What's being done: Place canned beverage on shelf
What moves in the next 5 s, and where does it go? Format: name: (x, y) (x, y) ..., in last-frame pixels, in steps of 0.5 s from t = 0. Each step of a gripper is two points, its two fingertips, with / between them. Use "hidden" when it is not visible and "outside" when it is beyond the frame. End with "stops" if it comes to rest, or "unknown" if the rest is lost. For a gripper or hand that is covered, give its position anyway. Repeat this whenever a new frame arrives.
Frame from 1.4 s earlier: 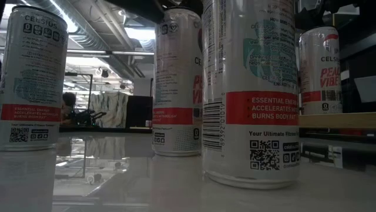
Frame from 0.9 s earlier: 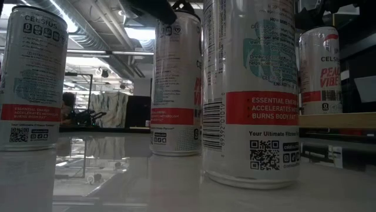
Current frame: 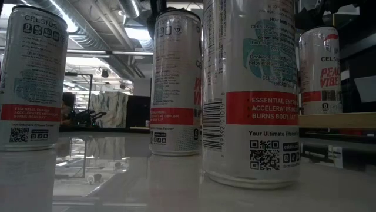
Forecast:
white Celsius Peach Vibe can: (176, 82) (175, 82) (175, 82) (175, 82) (174, 82) (174, 82) (174, 82) (192, 77) (196, 72) (178, 76) (171, 79)
robot's left gripper: (197, 44)/outside (196, 46)/(207, 3) (193, 48)/(208, 5) (180, 50)/(195, 7) (179, 46)/(195, 10) (179, 53)/(196, 20) (182, 53)/(197, 31) (200, 45)/(204, 28) (223, 32)/(211, 10) (193, 37)/(156, 23) (194, 38)/(158, 24)

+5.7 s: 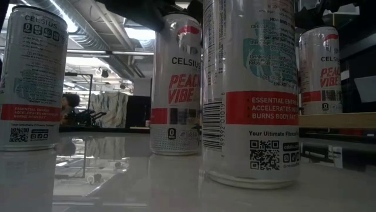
robot's left gripper: (203, 46)/(162, 31) (210, 35)/(173, 19) (202, 3)/outside outside outside outside outside outside stops
robot's right gripper: outside/(278, 20) outside/(278, 18) outside outside outside outside outside outside/(168, 2) (178, 11)/(164, 35) (180, 28)/(165, 47) (186, 54)/(169, 66)

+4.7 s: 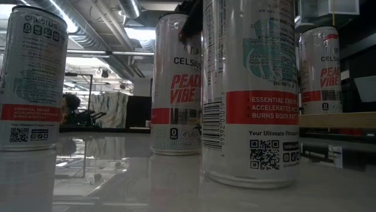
white Celsius Peach Vibe can: (178, 83) (178, 83) (177, 82) (197, 18) (247, 3) (280, 8) (287, 24) (288, 43) (292, 48) (297, 46) (305, 56)
robot's right gripper: (181, 34)/(166, 51) (184, 58)/(168, 69) (180, 58)/(169, 67) outside/(191, 9) outside outside (299, 26)/(287, 36) (294, 33)/(283, 42) (297, 32)/(285, 41) (300, 23)/(288, 34) (304, 35)/(288, 46)

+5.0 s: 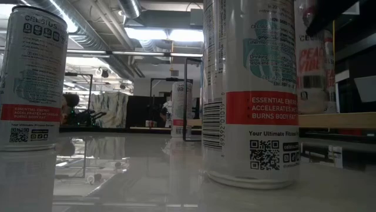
robot's right gripper: (304, 35)/(288, 46) (304, 42)/(287, 51) (308, 41)/(289, 51) (311, 40)/(290, 51) (312, 40)/(291, 51) (313, 40)/(290, 52) (311, 31)/(283, 49) (310, 30)/(283, 48) (299, 5)/(277, 28) outside/(268, 7) (299, 18)/(277, 35)

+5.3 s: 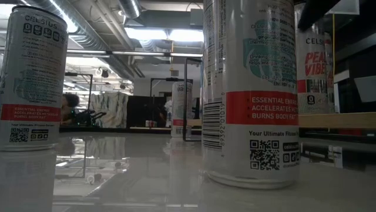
white Celsius Peach Vibe can: (307, 61) (297, 63) (289, 65) (291, 66) stops
robot's left gripper: outside outside outside outside outside outside outside outside outside outside (76, 21)/outside
robot's right gripper: (298, 31)/(278, 41) (281, 45)/(273, 49) (283, 47)/(273, 51) (284, 48)/(274, 51) (292, 48)/(275, 54) (287, 31)/(271, 41) outside outside outside outside/(214, 2) outside/(216, 4)

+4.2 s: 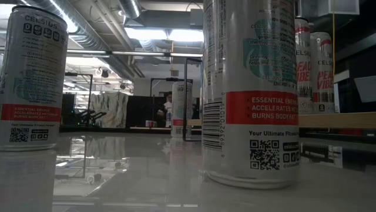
white Celsius Peach Vibe can: (32, 78) (32, 78) (32, 78) (32, 78) (33, 79) (45, 81) (76, 87) (102, 92) (107, 93) (111, 94) (113, 95)
robot's left gripper: outside outside (61, 24)/outside (47, 33)/(47, 9) (44, 52)/(45, 39) (44, 53)/(58, 47) (66, 62)/(97, 59) (91, 70)/(120, 68) (91, 71)/(122, 68) (92, 68)/(131, 63) (105, 56)/(135, 47)
robot's right gripper: outside/(217, 0) outside/(215, 3) outside/(216, 4) outside/(218, 5) outside/(218, 5) outside/(218, 5) outside/(213, 1) outside stops

